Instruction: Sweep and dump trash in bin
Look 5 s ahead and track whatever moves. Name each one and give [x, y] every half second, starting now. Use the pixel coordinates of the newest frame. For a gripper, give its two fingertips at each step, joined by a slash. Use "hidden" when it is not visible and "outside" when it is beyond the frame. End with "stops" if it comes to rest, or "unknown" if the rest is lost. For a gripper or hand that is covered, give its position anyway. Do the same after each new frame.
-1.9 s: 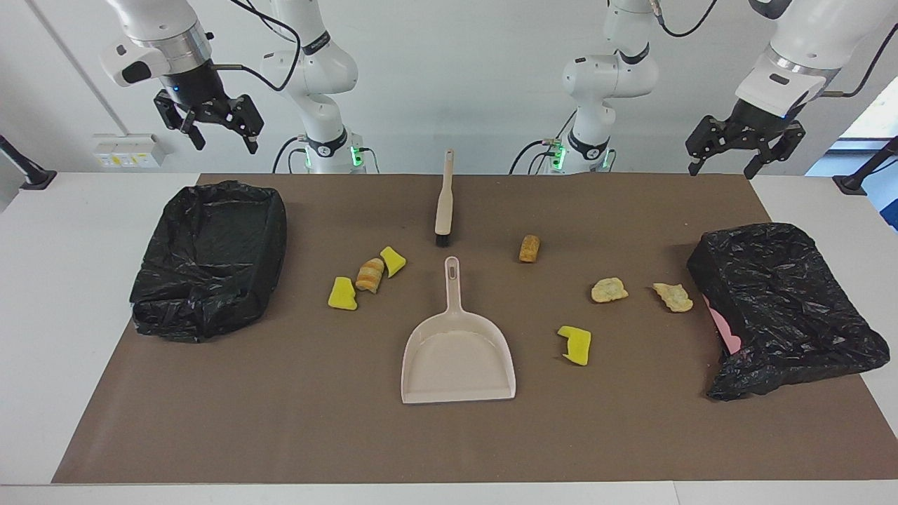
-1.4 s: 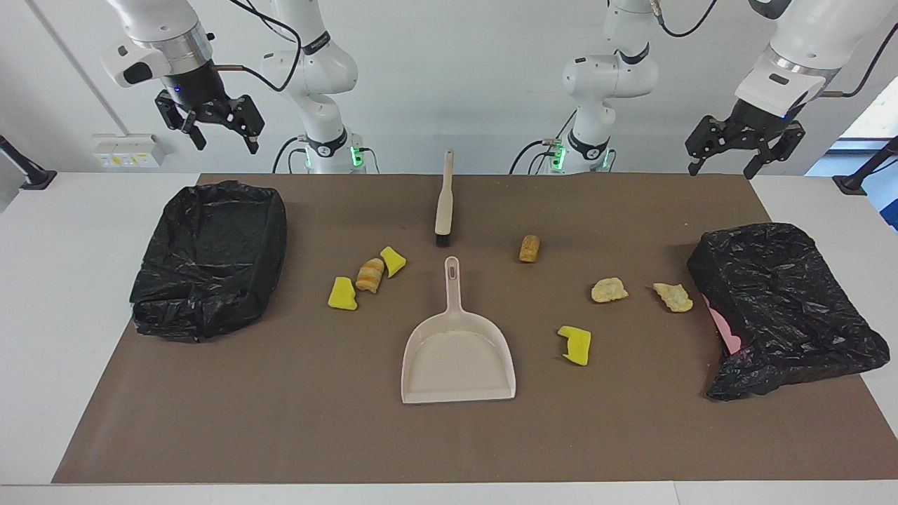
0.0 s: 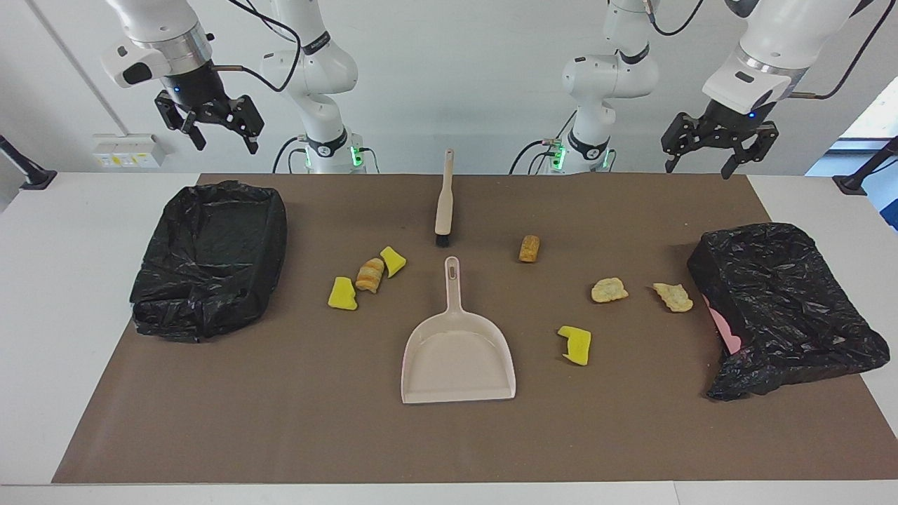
beige hand brush: [445, 205] [445, 205] [445, 205] [445, 205] [445, 205] [445, 205] [445, 205] [445, 205] [445, 206] [455, 209] [501, 213]
robot's left gripper: [670, 169]/[722, 174] [631, 161]/[681, 168] [561, 164]/[607, 169] [506, 175]/[549, 178] [470, 175]/[508, 179] [442, 177]/[476, 182] [439, 170]/[471, 175] [436, 167]/[466, 172] [445, 173]/[457, 175] [451, 176]/[459, 177] [495, 174]/[504, 173]

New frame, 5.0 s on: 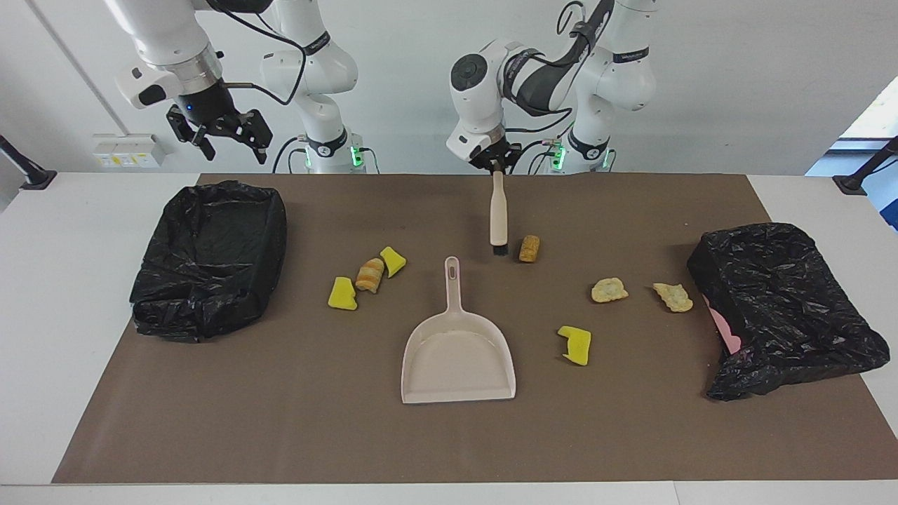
beige hand brush: [498, 212] [578, 239] [654, 261] [679, 268] [678, 269] [684, 266] [682, 263] [669, 261] [618, 262] [572, 261] [548, 261]
beige dustpan: [457, 351] [457, 351] [457, 351] [457, 351] [457, 352] [458, 349] [456, 319] [440, 267] [453, 262] stops
rounded pastry piece: [609, 290] [609, 290] [609, 290] [609, 290] [609, 290] [609, 290] [609, 290] [609, 290] [585, 288] [542, 286] [527, 287]
flat croissant piece: [673, 296] [673, 296] [673, 296] [672, 296] [671, 296] [672, 296] [670, 296] [664, 296] [611, 299] [560, 307] [539, 315]
robot's left gripper: [492, 173]/[502, 172] [554, 201]/[564, 198] [629, 222]/[640, 217] [648, 231]/[658, 226] [649, 227]/[660, 222] [651, 226]/[661, 222] [653, 224]/[663, 219] [640, 221]/[650, 216] [598, 224]/[609, 222] [562, 221]/[572, 221] [544, 221]/[554, 222]
robot's right gripper: [214, 157]/[262, 161] [308, 223]/[353, 224] [402, 270]/[443, 272] [428, 284]/[467, 284] [437, 288]/[459, 288] [434, 296]/[447, 292] [402, 273]/[412, 264] [378, 248]/[383, 238] [397, 256]/[399, 246] [395, 257]/[397, 247] [381, 245]/[385, 234]

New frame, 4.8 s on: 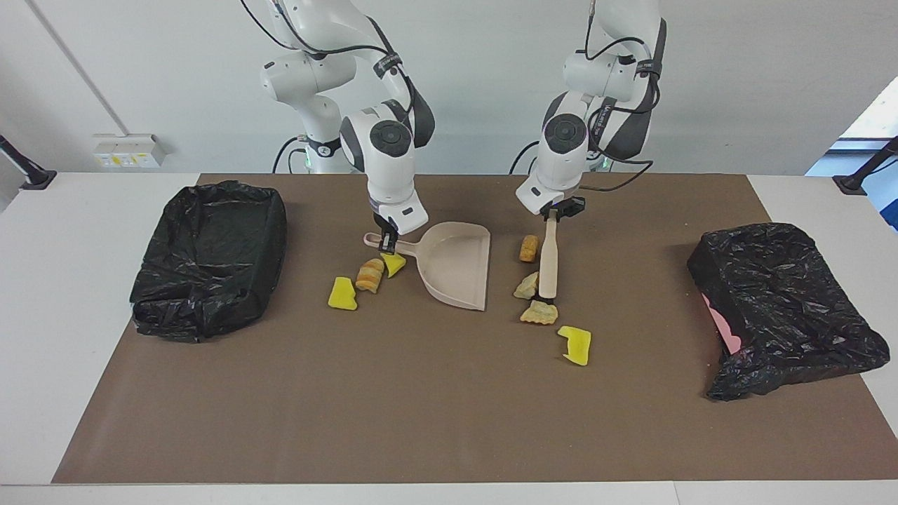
beige hand brush: [549, 260] [547, 264] [553, 265] [515, 249] [498, 232] [552, 236] [606, 285] [614, 317] [597, 325] [568, 309] [525, 267]
small brown bread roll: [529, 248] [529, 248] [529, 248] [508, 237] [501, 221] stops
rounded pastry piece: [528, 286] [525, 288] [529, 289] [499, 275] [466, 263] [465, 257] [460, 252] stops
flat croissant piece: [539, 313] [539, 318] [540, 317] [540, 316] [540, 316] [540, 316] [540, 316] [540, 316] [539, 316] [523, 306] [488, 293]
L-shaped yellow sponge piece: [575, 344] [575, 344] [575, 344] [575, 344] [575, 344] [575, 344] [575, 344] [573, 342] [569, 337] [544, 313] [494, 275]
robot's left gripper: [546, 219]/[556, 220] [546, 224]/[556, 225] [551, 225]/[561, 226] [518, 209]/[527, 211] [501, 193]/[511, 195] [524, 186]/[533, 184] [594, 239]/[605, 239] [620, 292]/[632, 293] [613, 295]/[625, 298] [583, 269]/[593, 273] [542, 232]/[551, 237]

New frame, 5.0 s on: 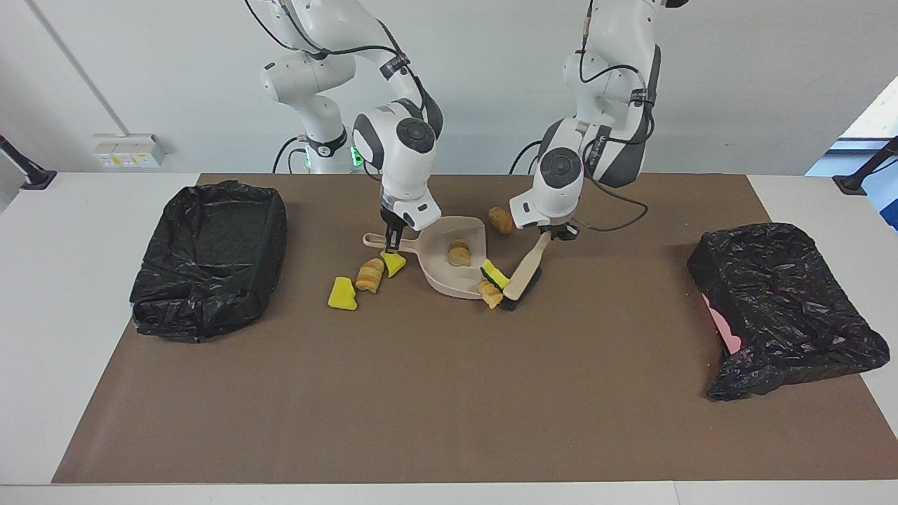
beige hand brush: [526, 268] [495, 240] [519, 225] [539, 210] [524, 203] [500, 201] [474, 209] [473, 209] [496, 212] [487, 205] [478, 201]
beige dustpan: [449, 255] [449, 255] [445, 255] [444, 246] [443, 238] [443, 238] [443, 238] [443, 238] [430, 249] [395, 244] [286, 231]
small brown bread roll: [500, 220] [500, 220] [500, 220] [500, 220] [499, 220] [493, 223] [459, 232] [454, 233] [442, 243] [408, 238] [302, 226]
rounded pastry piece: [459, 252] [458, 252] [454, 252] [451, 242] [452, 234] [452, 234] [439, 236] [434, 236] [422, 245] [385, 239] [279, 224]
flat croissant piece: [490, 293] [459, 282] [455, 281] [457, 268] [456, 261] [457, 261] [457, 261] [457, 261] [442, 273] [401, 270] [280, 261]
L-shaped yellow sponge piece: [495, 275] [456, 266] [449, 266] [449, 256] [449, 248] [450, 248] [442, 250] [441, 251] [426, 260] [385, 255] [267, 241]
robot's left gripper: [544, 234]/[553, 238] [503, 203]/[511, 207] [517, 185]/[527, 185] [520, 173]/[529, 170] [495, 170]/[503, 166] [472, 174]/[479, 170] [456, 176]/[464, 175] [453, 173]/[462, 172] [482, 176]/[491, 174] [475, 174]/[484, 173] [466, 167]/[474, 166]
robot's right gripper: [390, 252]/[391, 242] [390, 252]/[391, 242] [389, 260]/[389, 250] [387, 260]/[384, 250] [389, 245]/[388, 235] [390, 245]/[389, 234] [390, 245]/[389, 234] [390, 245]/[389, 234] [378, 249]/[378, 238] [340, 241]/[342, 230] [214, 214]/[221, 202]

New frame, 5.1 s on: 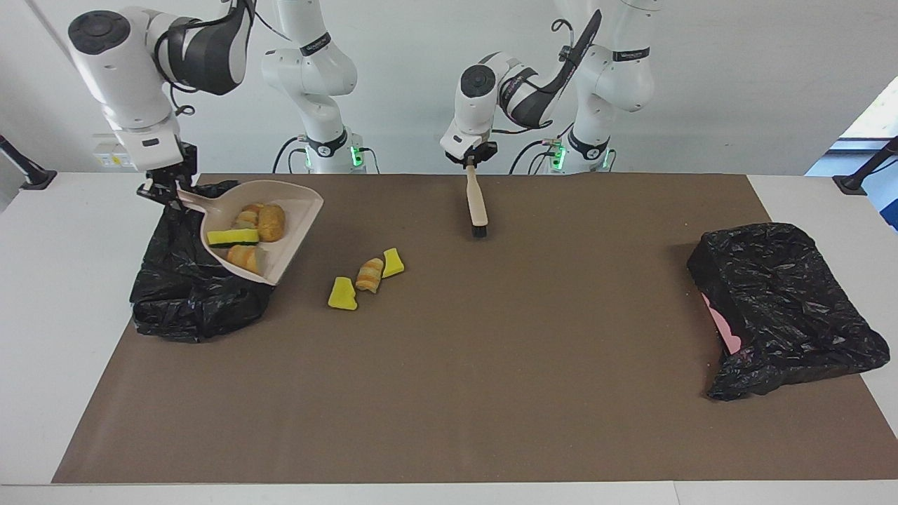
beige dustpan: [254, 227] [186, 208] [172, 210] [159, 206] [154, 200] [162, 199] [173, 188] [189, 177] [244, 177] [323, 198] [385, 240]
small brown bread roll: [271, 223] [205, 208] [200, 211] [202, 212] [243, 203] [253, 201] stops
rounded pastry piece: [248, 220] [180, 204] [171, 207] [172, 204] [193, 201] [219, 212] [226, 215] hidden hidden [224, 213] [224, 213]
flat croissant piece: [244, 258] [187, 239] [190, 241] [185, 237] [186, 232] [216, 238] [230, 239] stops
L-shaped yellow sponge piece: [233, 237] [170, 220] [170, 226] [169, 220] [174, 211] [205, 211] [226, 211] [243, 220] [251, 227] stops
robot's left gripper: [464, 167]/[472, 166] [464, 169]/[472, 169] [449, 179]/[479, 180] [478, 234]/[516, 235] [562, 229]/[608, 232] [658, 171]/[709, 175] [689, 161]/[743, 166] [699, 149]/[753, 157] [699, 149]/[753, 157] [708, 151]/[762, 158] [698, 151]/[752, 158]
robot's right gripper: [181, 208]/[190, 197] [101, 194]/[107, 182] [90, 207]/[92, 195] [72, 202]/[72, 189] [76, 193]/[75, 180] [80, 183]/[82, 170] [104, 166]/[106, 153] [109, 143]/[113, 131] [171, 126]/[180, 118] [261, 151]/[273, 144] [341, 178]/[355, 175]

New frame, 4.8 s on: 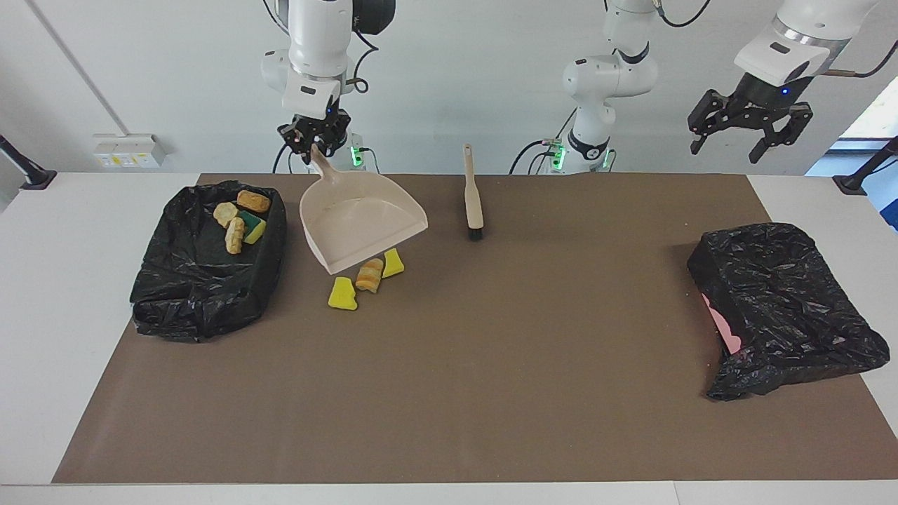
beige dustpan: [356, 215] [417, 267] [478, 321] [494, 351] [493, 358] stops
robot's left gripper: [697, 151]/[752, 159] [700, 151]/[754, 158] [703, 151]/[758, 158] [703, 151]/[758, 158] [703, 150]/[758, 158] [703, 150]/[758, 158] [703, 150]/[757, 158] [693, 147]/[747, 155] [632, 177]/[684, 182] [563, 224]/[610, 227] [519, 265]/[563, 264]
robot's right gripper: [305, 161]/[319, 157] [388, 205]/[402, 202] [452, 255]/[466, 253] [482, 289]/[495, 288] [474, 301]/[498, 299] [467, 272]/[504, 267] [462, 200]/[498, 195] [458, 167]/[490, 160] [452, 168]/[482, 161] [458, 170]/[473, 167] [459, 172]/[468, 170]

